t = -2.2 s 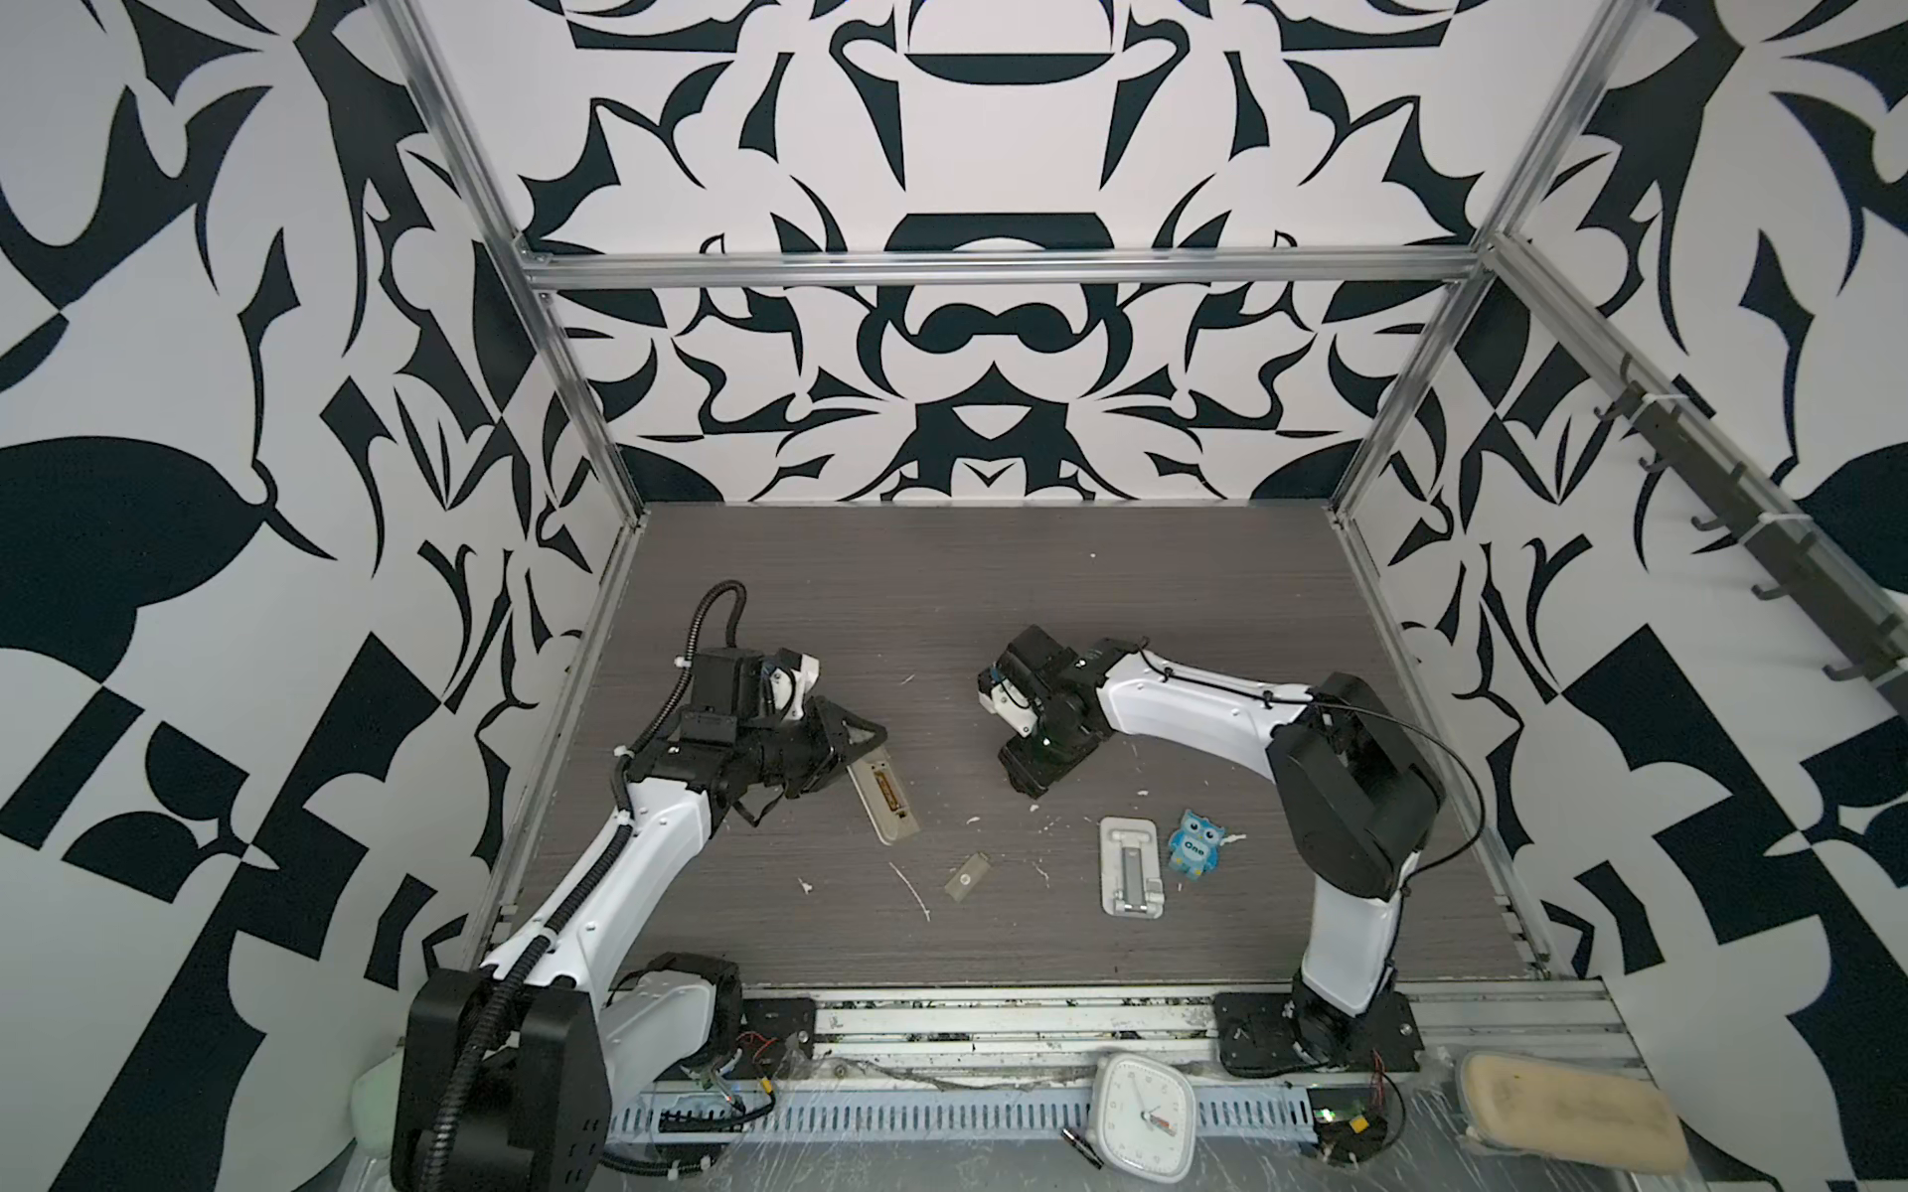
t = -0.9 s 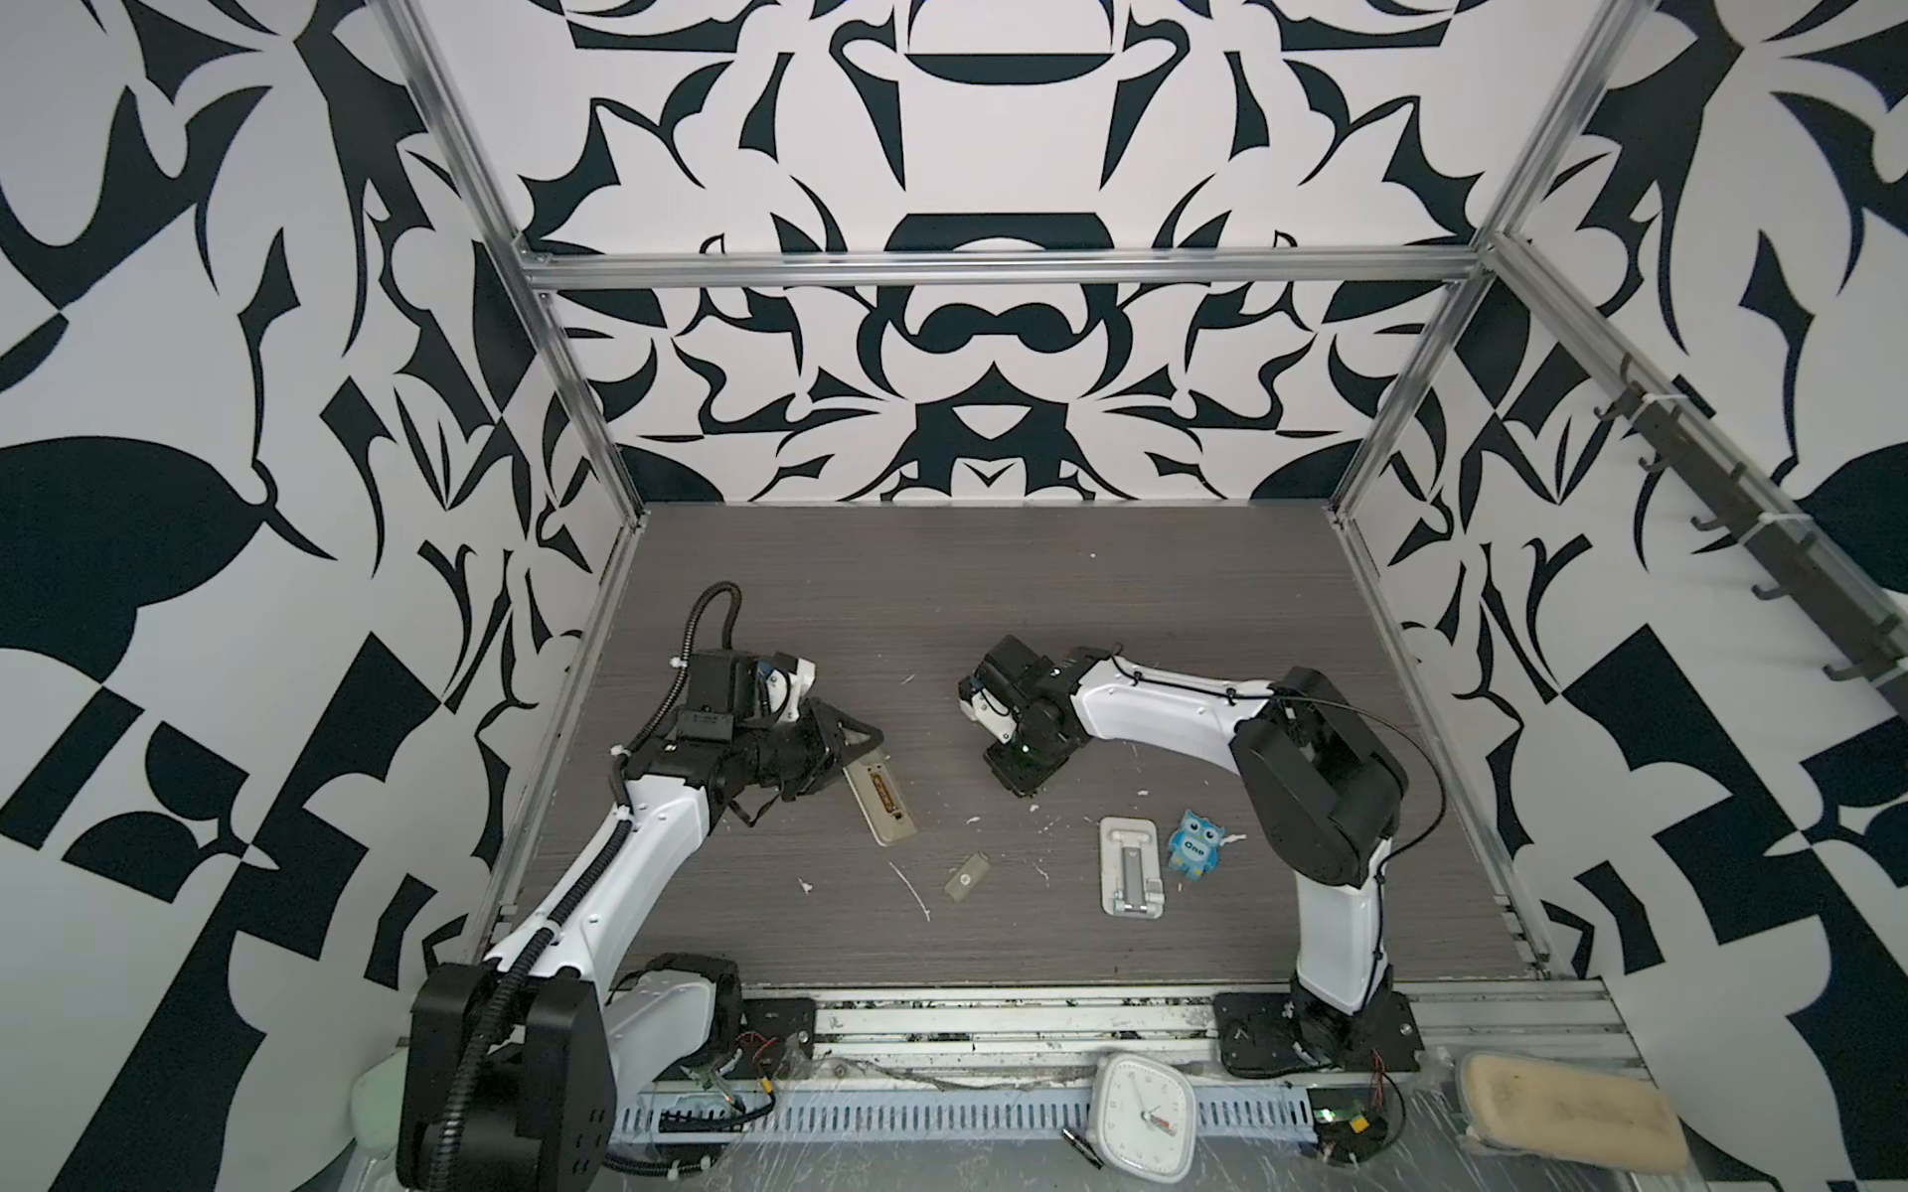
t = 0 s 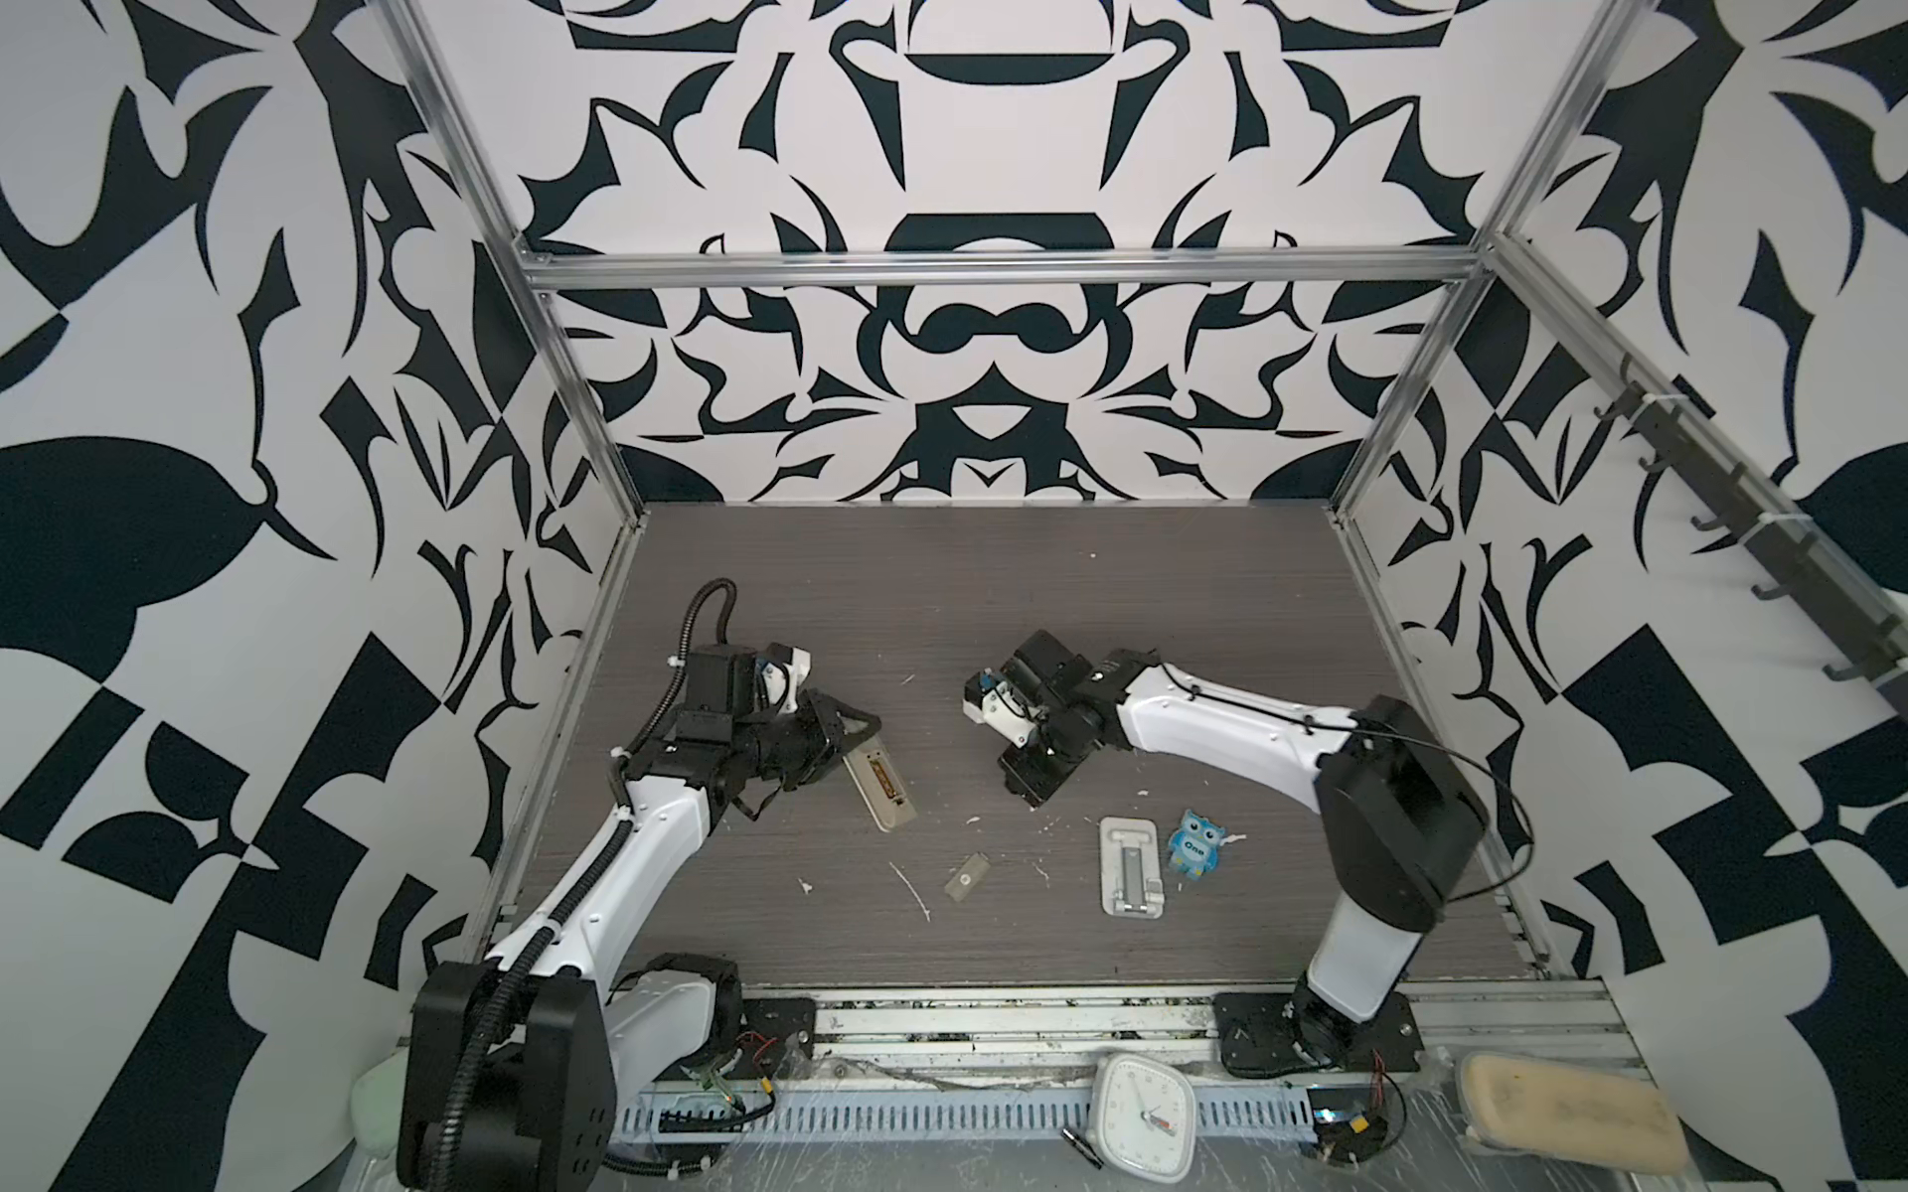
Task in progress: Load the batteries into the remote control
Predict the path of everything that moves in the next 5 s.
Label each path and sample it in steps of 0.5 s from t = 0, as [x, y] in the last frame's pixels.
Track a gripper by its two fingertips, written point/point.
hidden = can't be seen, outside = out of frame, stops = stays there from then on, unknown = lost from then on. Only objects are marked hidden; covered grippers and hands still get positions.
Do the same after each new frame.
beige remote control: [873, 778] [906, 728] [948, 670] [978, 670] stops
small dark battery: [1031, 799] [1018, 712] [1000, 672] [993, 668] stops
robot's left gripper: [869, 733]/[878, 723] [903, 683]/[912, 674] [944, 618]/[951, 611] [971, 619]/[978, 612] stops
robot's right gripper: [1011, 787]/[1015, 783] [998, 691]/[1002, 686] [984, 646]/[987, 641] [979, 642]/[982, 637] [976, 643]/[979, 638] [977, 649]/[980, 644] [978, 653]/[982, 647] [986, 650]/[990, 644] [983, 656]/[987, 650] [982, 661]/[990, 649] [989, 674]/[1007, 649]

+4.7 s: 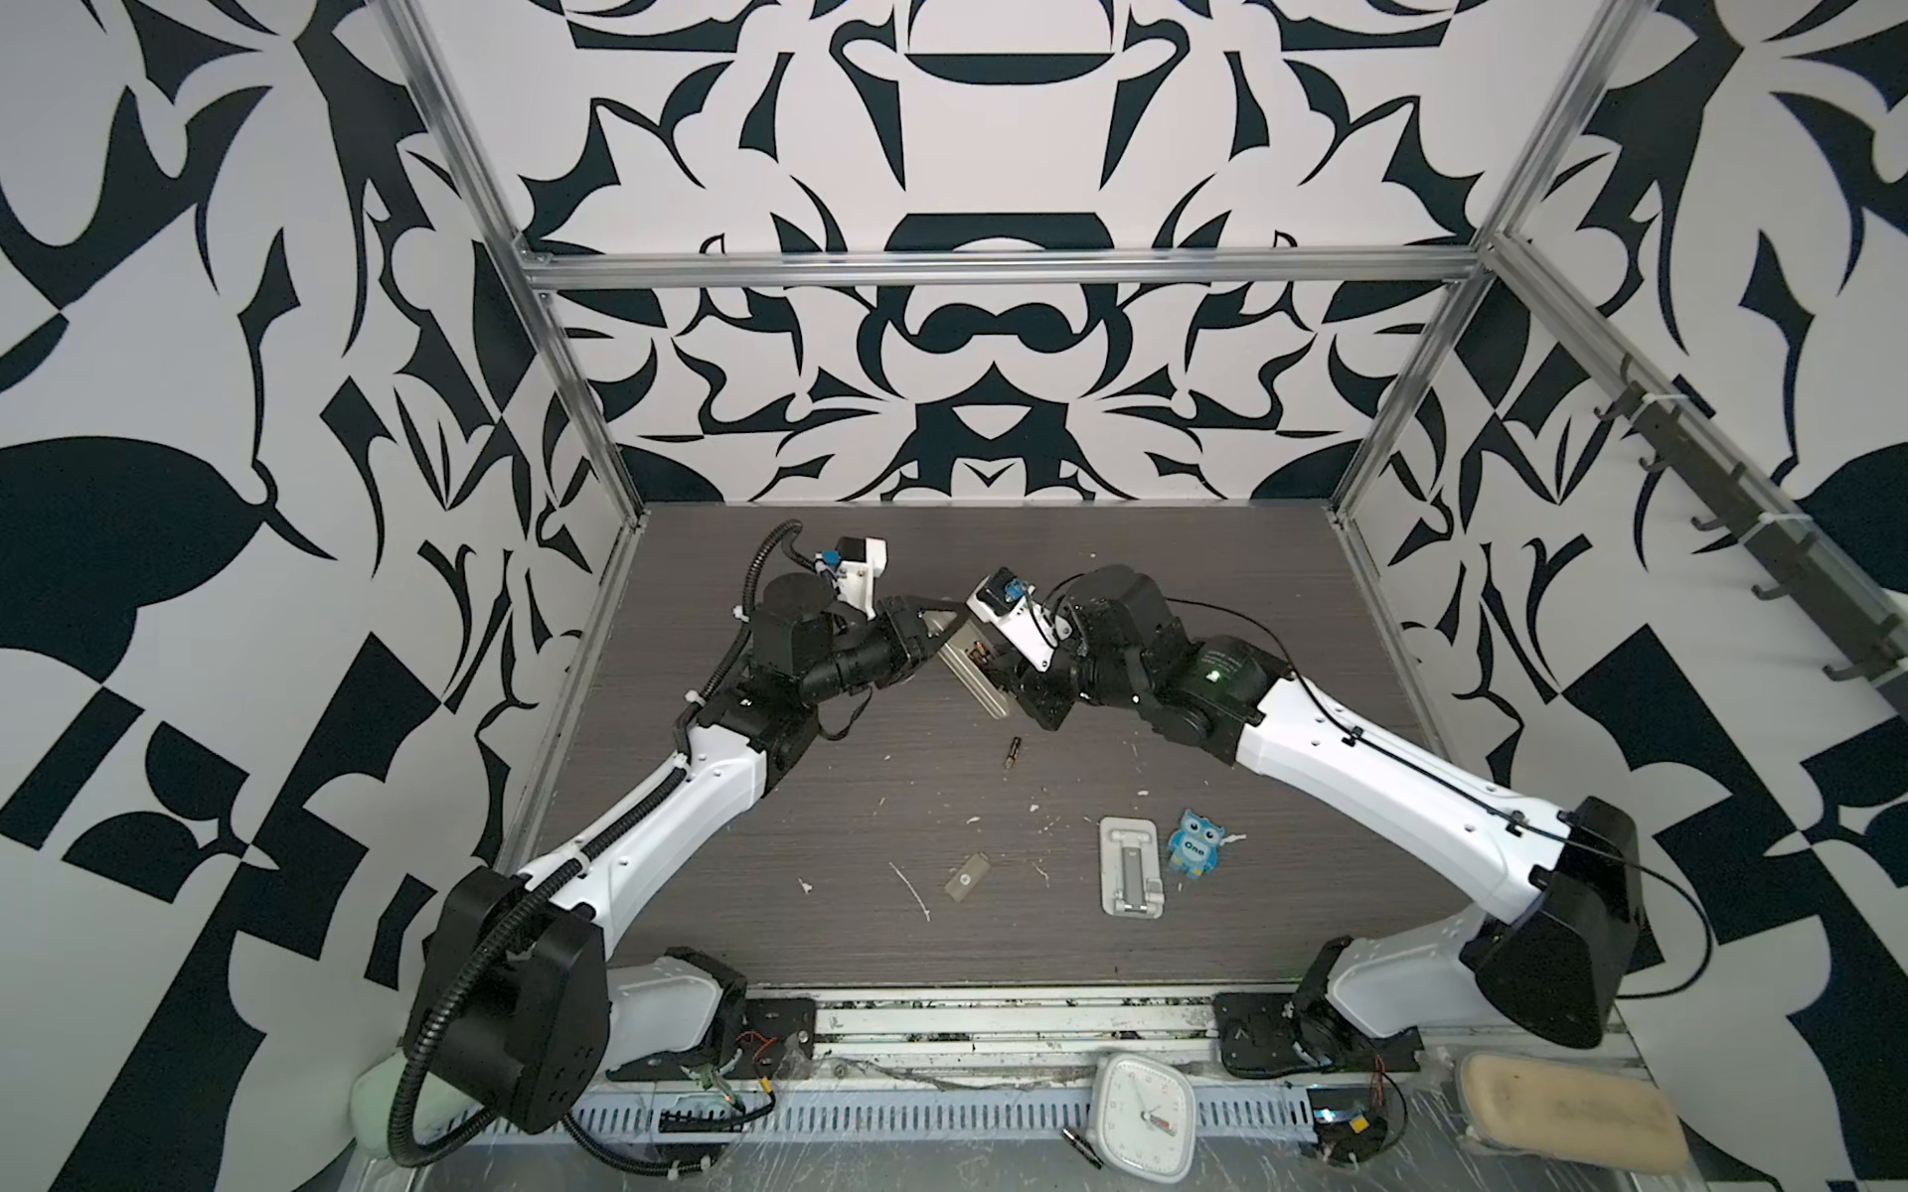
beige remote control: [975, 662] [978, 670] [978, 685] [978, 695] [978, 704] [972, 722] [969, 732] stops
small dark battery: [984, 662] [987, 668] [989, 685] [988, 695] [987, 704] [983, 725] [981, 738] stops
robot's left gripper: [963, 618]/[970, 610] [968, 623]/[975, 616] [972, 637]/[980, 631] [972, 647]/[980, 640] [976, 650]/[985, 644] [977, 670]/[987, 664] [974, 685]/[984, 680] stops
robot's right gripper: [989, 666]/[1002, 649] [993, 682]/[1013, 653] [992, 701]/[1013, 668] [994, 717]/[1017, 675] [1015, 728]/[1030, 679] [1008, 725]/[1012, 684] [989, 742]/[989, 706] [986, 741]/[986, 708] [982, 746]/[981, 714] stops

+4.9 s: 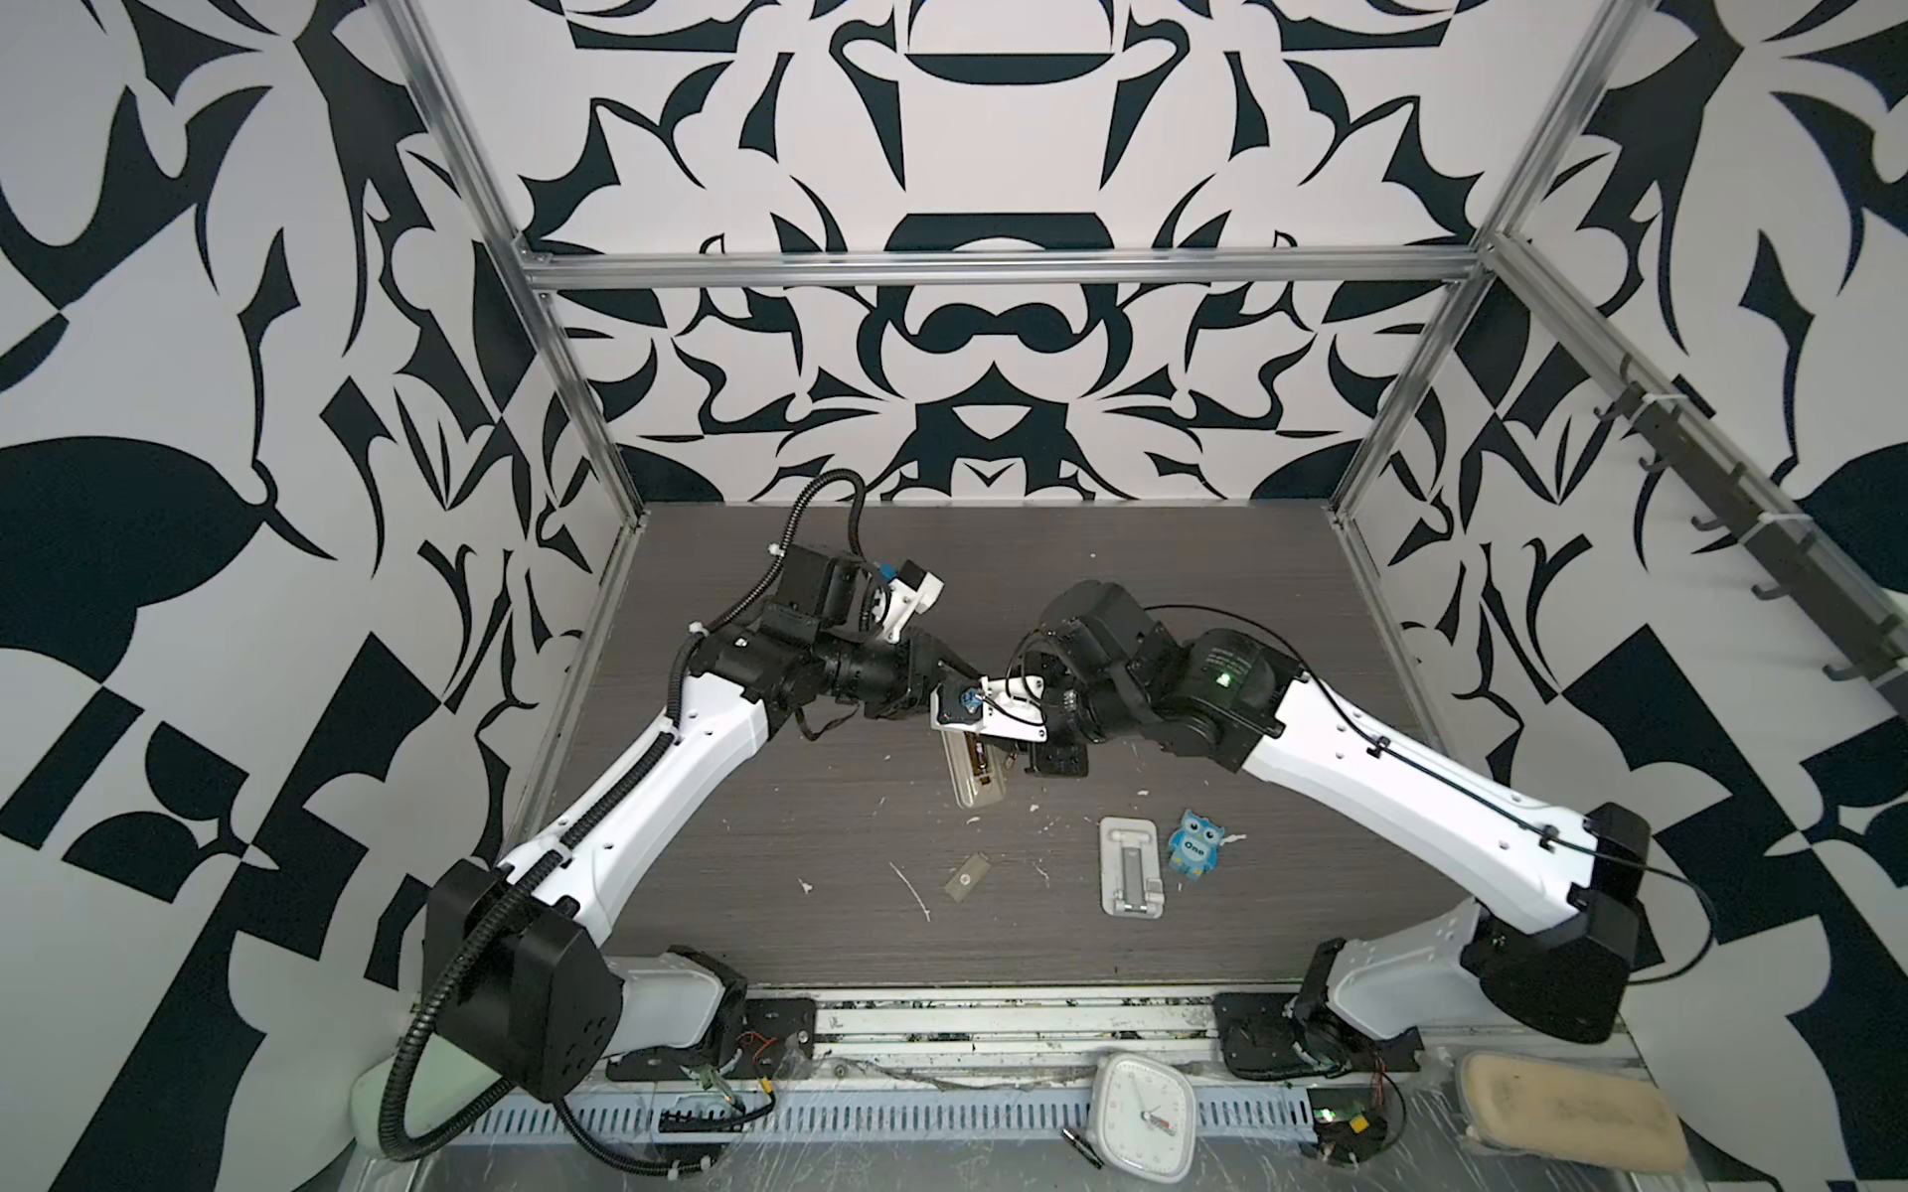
beige remote control: [969, 742] [969, 742] [969, 741] [968, 740] [966, 742] [962, 727] [957, 712] [955, 700] [958, 697] [959, 700] [936, 720]
small dark battery: [981, 751] [981, 753] hidden hidden hidden hidden hidden [966, 700] [970, 697] [971, 700] [946, 720]
robot's left gripper: [975, 691]/[985, 686] [975, 692]/[985, 686] [975, 694]/[985, 689] [971, 688]/[982, 683] [969, 693]/[979, 688] [948, 667]/[959, 661] [943, 649]/[954, 643] [947, 648]/[957, 641] [953, 646]/[964, 640] [956, 647]/[966, 640] [917, 675]/[927, 667]
robot's right gripper: [980, 741]/[979, 723] [981, 742]/[980, 726] [980, 745]/[979, 733] [979, 758]/[978, 749] [993, 778]/[998, 725] [998, 689]/[1034, 653] [977, 715]/[1011, 683] [970, 708]/[995, 685] [974, 700]/[985, 690] [974, 702]/[990, 687] [978, 705]/[1014, 665]

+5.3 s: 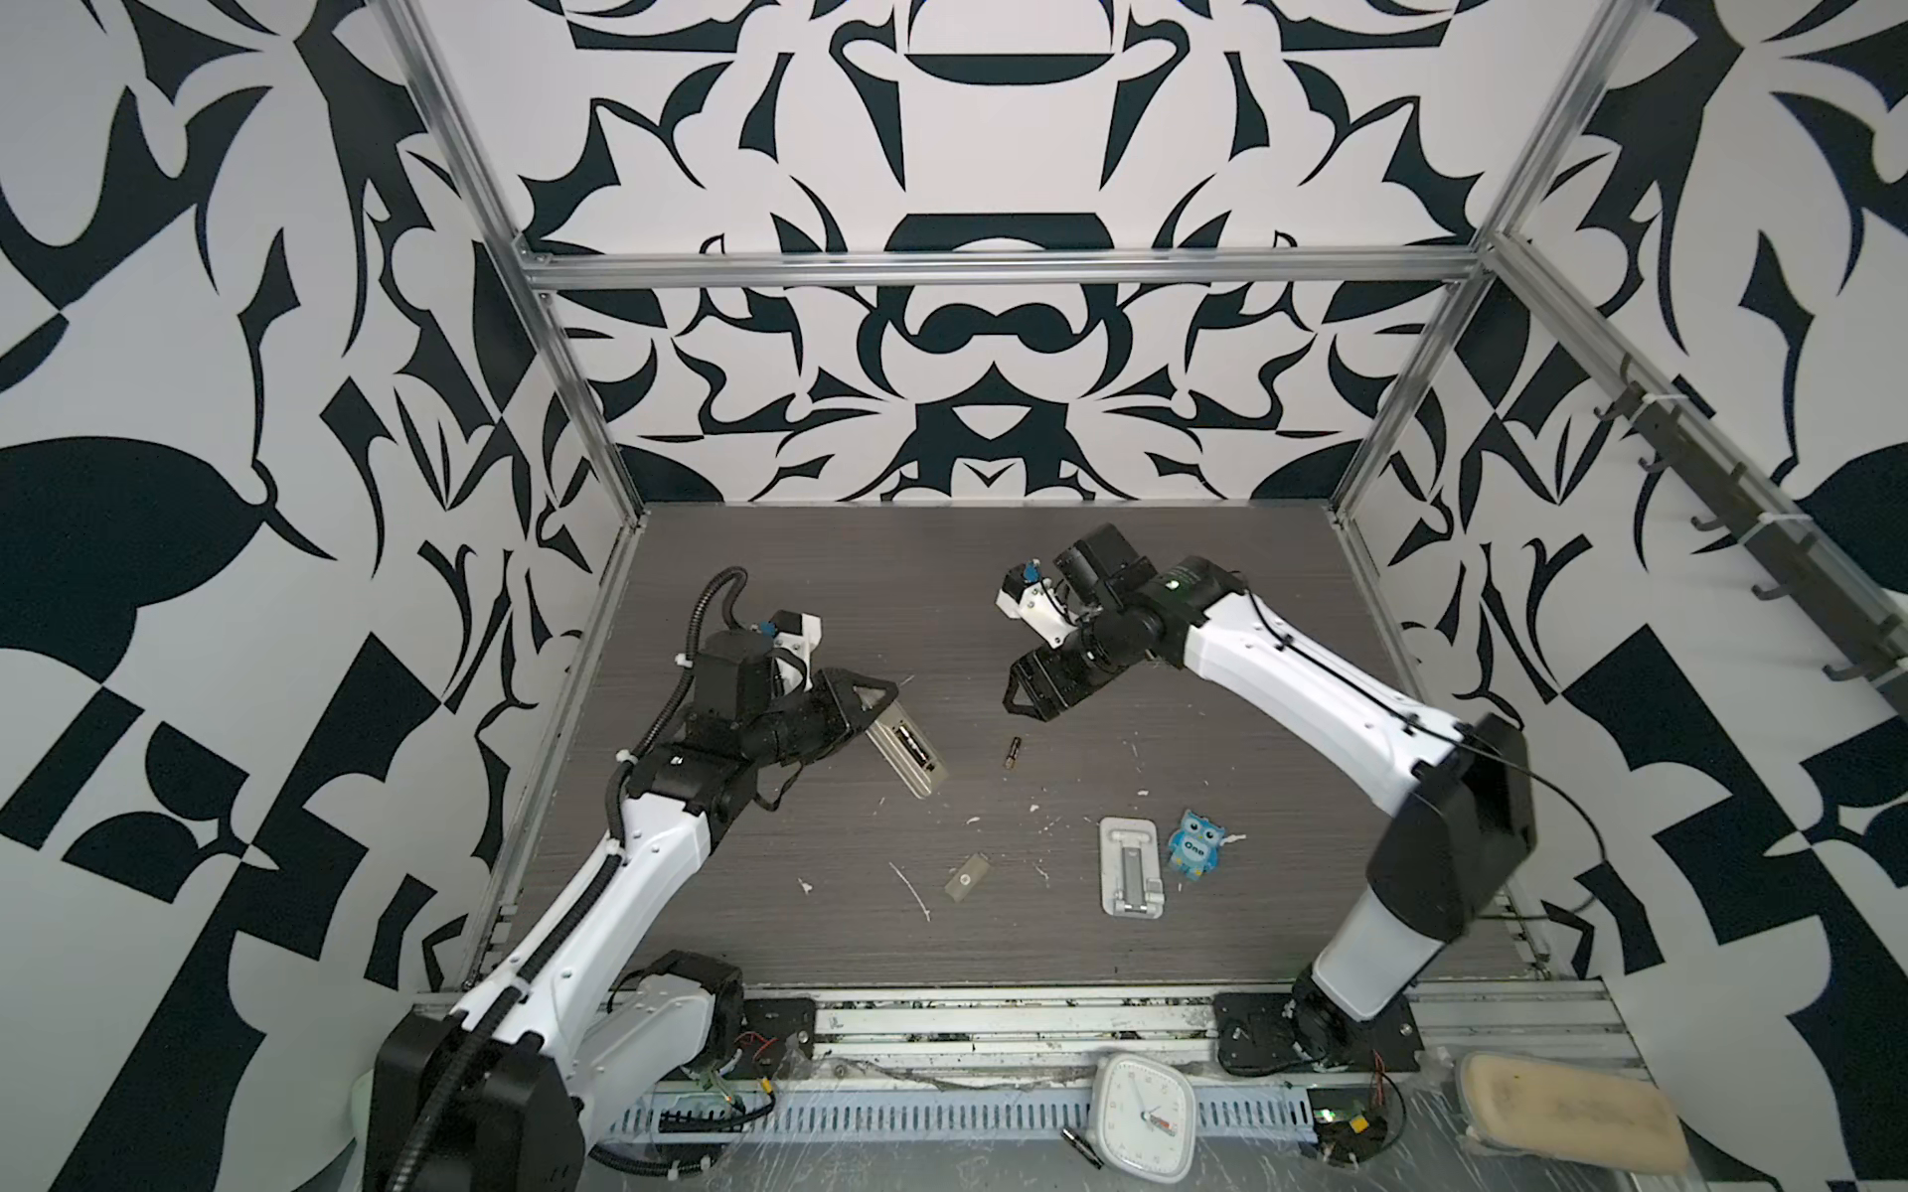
beige remote control: [903, 745] [891, 768] [888, 778] [886, 775] [882, 787] [892, 774] [897, 765] [898, 762] [902, 758] [907, 746] [913, 735]
small dark battery: [912, 745] [902, 771] [900, 781] [894, 778] [891, 787] [904, 777] [909, 768] [910, 765] [913, 758] [920, 749] [925, 738]
robot's left gripper: [886, 698]/[895, 690] [869, 731]/[878, 722] [870, 733]/[879, 725] [865, 729]/[874, 721] [863, 740]/[871, 731] [872, 730]/[879, 721] [879, 724]/[886, 716] [880, 723]/[887, 714] [886, 712]/[893, 703] [890, 704]/[897, 695] [897, 692]/[903, 685]
robot's right gripper: [1006, 707]/[1046, 682] [1005, 756]/[1045, 739] [996, 764]/[1032, 749] [1006, 761]/[1021, 752] [1034, 772]/[1038, 767] [1054, 795]/[1058, 790] [1048, 810]/[1068, 783] [1059, 810]/[1070, 796] [1059, 802]/[1063, 798] [1057, 768]/[1061, 763] [1010, 728]/[1015, 723]

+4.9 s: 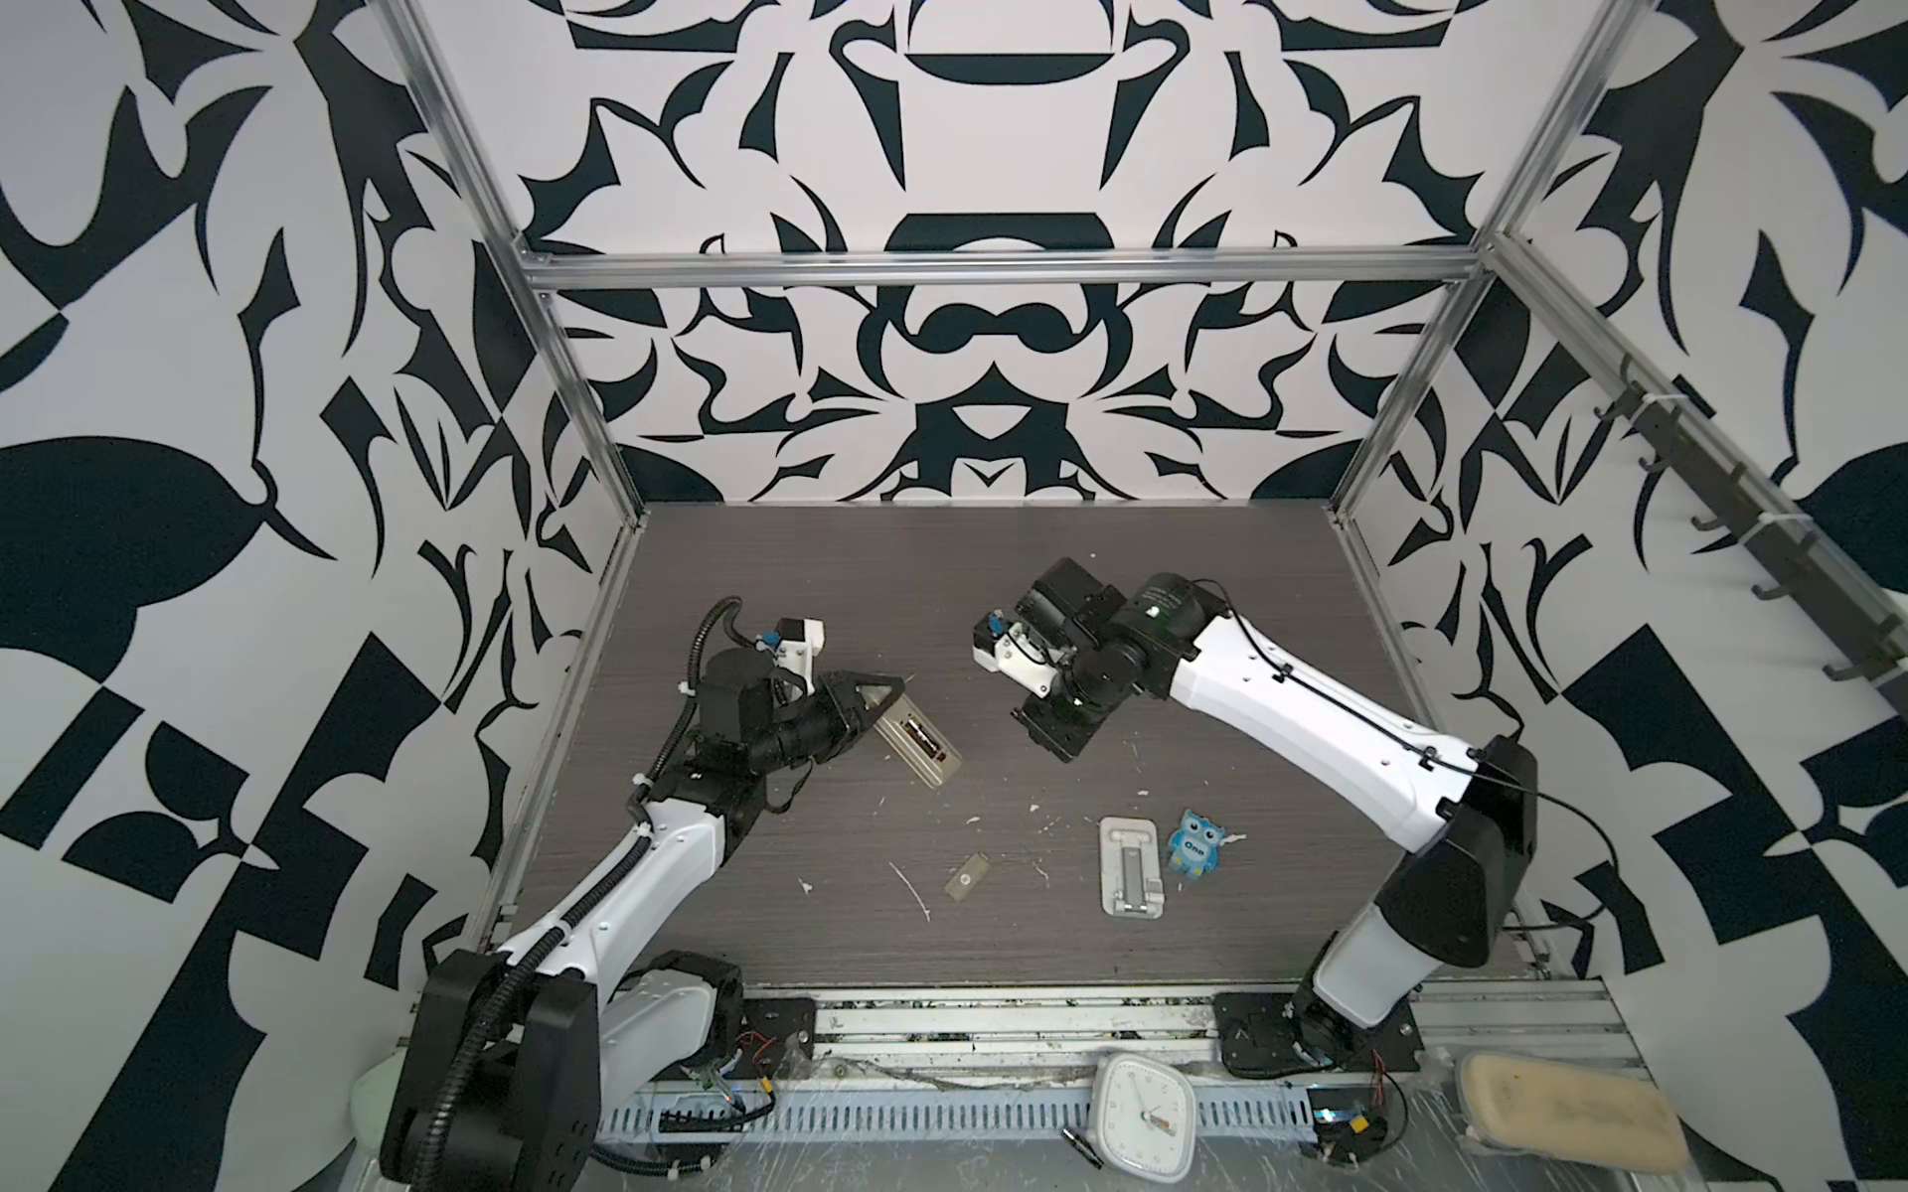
beige remote control: [912, 736] [918, 733] [939, 718] [947, 713] [952, 709] [955, 709] [957, 709] [963, 700] [967, 703] stops
small dark battery: [924, 739] [930, 736] [951, 721] [958, 716] [964, 712] [967, 712] [969, 712] [975, 703] hidden hidden [987, 715]
robot's left gripper: [896, 693]/[902, 685] [900, 688]/[907, 681] [927, 674]/[933, 668] [937, 666]/[943, 659] [937, 664]/[943, 657] [939, 666]/[945, 659] [940, 666]/[946, 659] [947, 659]/[952, 652] [955, 664]/[961, 657] stops
robot's right gripper: [1035, 738]/[1039, 733] [971, 739]/[976, 734] [973, 751]/[977, 746] [983, 747]/[987, 742] [987, 741]/[991, 737] [987, 730]/[992, 725] [985, 731]/[990, 726] [989, 727]/[994, 723] stops

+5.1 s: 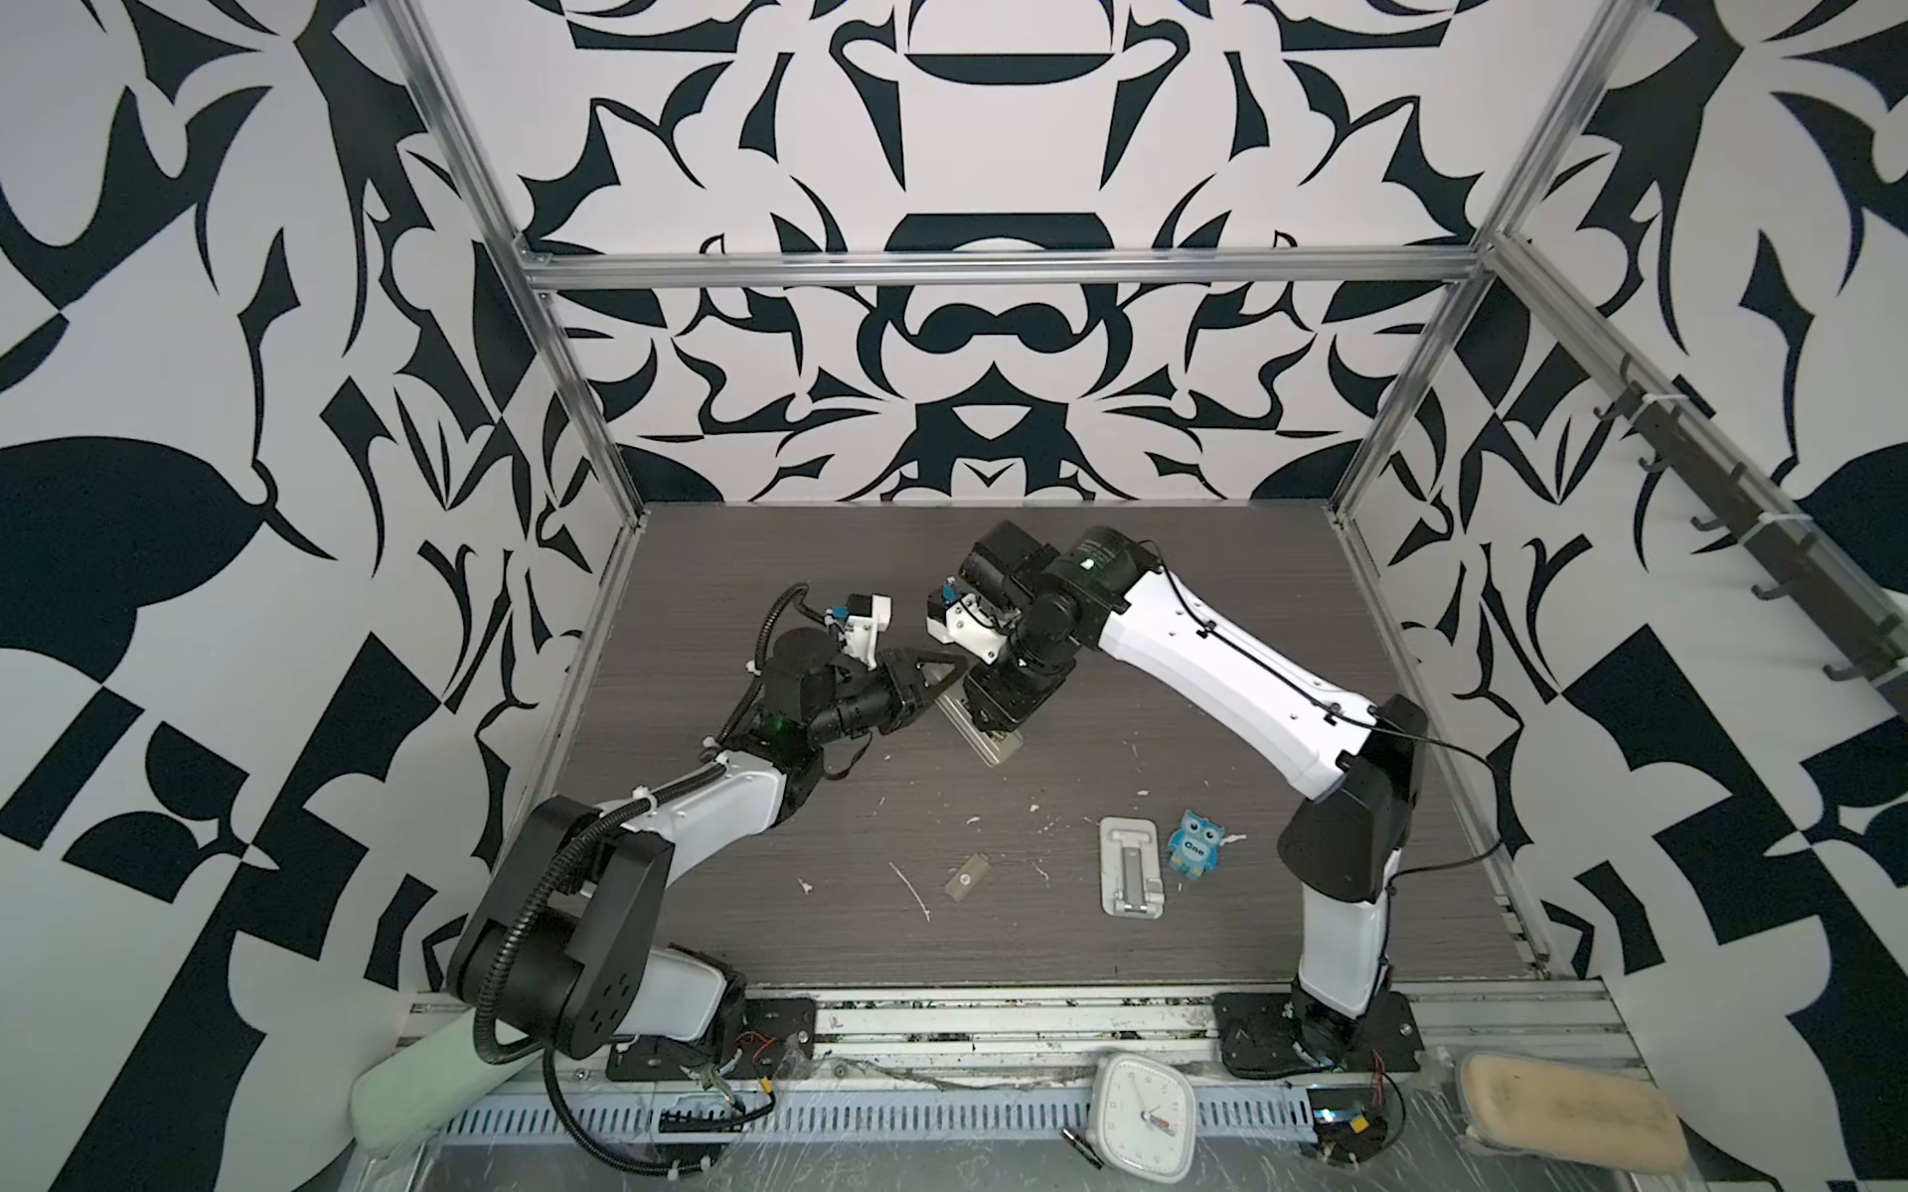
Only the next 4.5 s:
beige remote control: [975, 712] [972, 736] [970, 747] [969, 754] [969, 754] [969, 757] [966, 757] [963, 757] stops
robot's right gripper: [978, 726]/[1000, 705] [1015, 745]/[1026, 716] [995, 781]/[995, 756] [994, 782]/[992, 759] [995, 792]/[992, 769] [996, 797]/[993, 774] [989, 795]/[986, 776] [983, 787]/[982, 773] [979, 776]/[979, 770] [976, 773]/[977, 771]

